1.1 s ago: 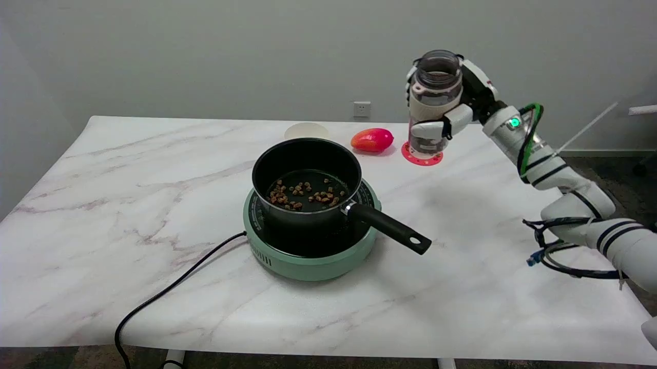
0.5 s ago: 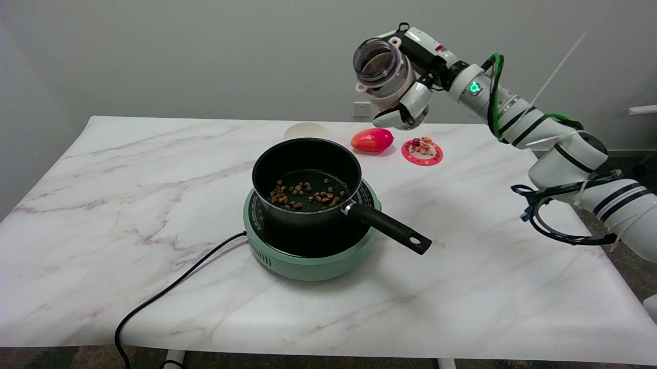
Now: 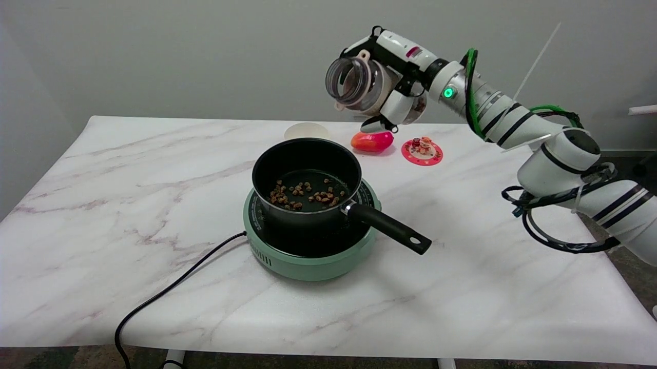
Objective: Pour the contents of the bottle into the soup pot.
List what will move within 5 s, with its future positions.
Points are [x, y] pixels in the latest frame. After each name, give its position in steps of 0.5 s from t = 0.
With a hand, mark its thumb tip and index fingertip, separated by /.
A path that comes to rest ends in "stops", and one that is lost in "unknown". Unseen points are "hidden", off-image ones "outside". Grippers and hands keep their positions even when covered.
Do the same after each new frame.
clear plastic bottle: [377, 90] [372, 106] [371, 103] [369, 99] [369, 96] [370, 86] [371, 77] [368, 69] [350, 67] [338, 62] [336, 60]
white five-fingered robot hand: [363, 128]/[350, 67] [368, 143]/[339, 89] [372, 141]/[332, 94] [372, 137]/[327, 100] [374, 132]/[325, 103] [374, 123]/[325, 98] [375, 115]/[325, 93] [373, 110]/[320, 88] [359, 113]/[300, 88] [349, 108]/[288, 85] [347, 107]/[285, 84]

